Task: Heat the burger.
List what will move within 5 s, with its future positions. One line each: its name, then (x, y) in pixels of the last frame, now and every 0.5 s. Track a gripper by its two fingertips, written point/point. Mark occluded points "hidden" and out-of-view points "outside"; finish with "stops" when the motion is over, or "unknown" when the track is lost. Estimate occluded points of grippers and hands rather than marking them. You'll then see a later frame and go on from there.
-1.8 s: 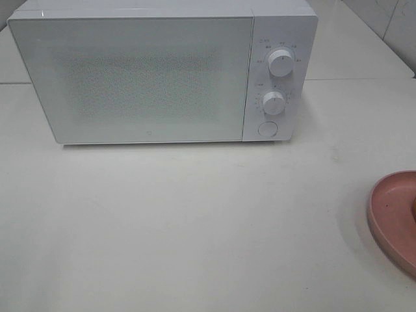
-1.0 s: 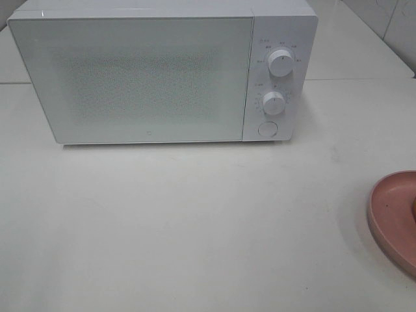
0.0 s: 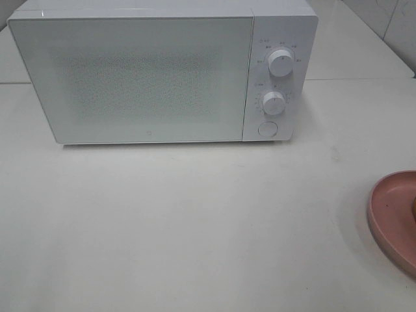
black robot gripper: outside outside (384, 73)/(387, 68) (335, 100)/(339, 95) (297, 128)/(301, 124) (280, 142)/(284, 138) (285, 147)/(288, 148) (295, 144)/(297, 149) (297, 145)/(298, 149) (285, 140)/(286, 145) (274, 135)/(275, 140)

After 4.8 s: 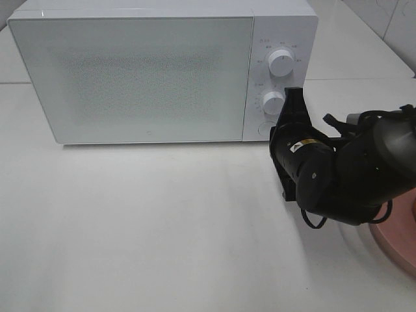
white microwave door: (140, 80) (140, 80) (140, 80) (140, 80) (140, 80) (138, 85) (117, 115) (84, 139) (60, 154) (57, 156) (57, 156)
black robot gripper: (276, 136)/(276, 141) (272, 133)/(272, 137) (268, 130)/(269, 134) (268, 129)/(268, 132) (268, 128)/(268, 132) (266, 127)/(267, 131) (265, 127)/(265, 131) (265, 126)/(265, 130) (265, 124)/(266, 128) (263, 130)/(265, 133) (286, 158)/(291, 160)

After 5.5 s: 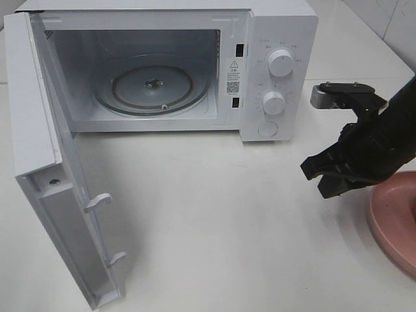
pink plate: (411, 222) (411, 222) (411, 222) (411, 222) (411, 222) (411, 222) (412, 221) (415, 218) (415, 215) (415, 213) (415, 212)
black robot gripper: (323, 194)/(330, 192) (355, 194)/(386, 185) (350, 209)/(393, 198) (345, 224)/(400, 211) (342, 236)/(400, 223) (350, 236)/(390, 227) (370, 235)/(387, 229) (388, 235)/(393, 229) (397, 236)/(403, 230) (399, 232)/(405, 227) (401, 246)/(406, 239)

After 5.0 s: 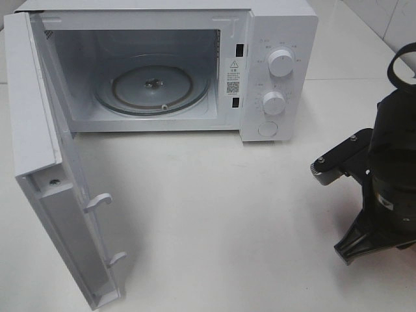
pink plate: (415, 212) (410, 211) (389, 203) (365, 186) (335, 181) (306, 176) (263, 179) (230, 173) (207, 147) (194, 142) (183, 128)
burger: hidden hidden (406, 169) (374, 162) (336, 155) (298, 149) (251, 152) (212, 149) (190, 123) (177, 117) (164, 104)
black robot gripper: (401, 246)/(406, 239) (387, 257)/(392, 250) (372, 250)/(376, 242) (360, 228)/(363, 219) (340, 221)/(342, 212) (320, 214)/(320, 204) (287, 214)/(286, 204) (263, 201)/(260, 191) (245, 169)/(241, 160) (234, 159)/(230, 150) (224, 144)/(220, 135)

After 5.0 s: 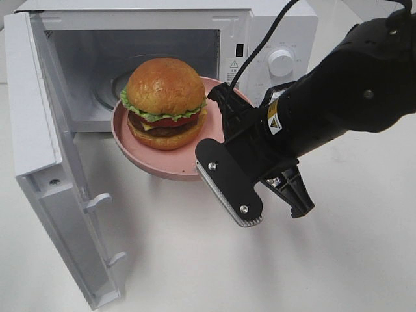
pink plate: (183, 128) (172, 120) (161, 112) (152, 104) (149, 94) (145, 83) (145, 75) (149, 71) (150, 73) (151, 82) (150, 83)
burger: (164, 104) (155, 96) (146, 89) (139, 80) (138, 70) (137, 59) (139, 54) (142, 53) (144, 56) (144, 63) (144, 65)
black robot gripper: (224, 144)/(220, 135) (209, 135)/(205, 126) (193, 125)/(190, 117) (180, 115)/(177, 107) (173, 106)/(171, 99) (166, 97)/(164, 90) (162, 91)/(160, 84) (164, 88)/(162, 81) (163, 89)/(162, 82) (160, 95)/(159, 87) (160, 108)/(158, 80)

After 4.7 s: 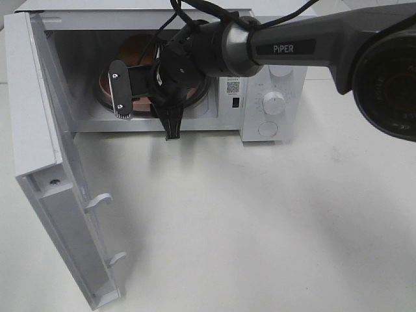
black robot gripper: (160, 98)/(159, 84) (160, 115)/(158, 77) (162, 125)/(160, 70) (182, 138)/(180, 79) (219, 148)/(232, 120) (257, 157)/(285, 161) (311, 179)/(351, 193) (377, 222)/(405, 235) outside outside outside

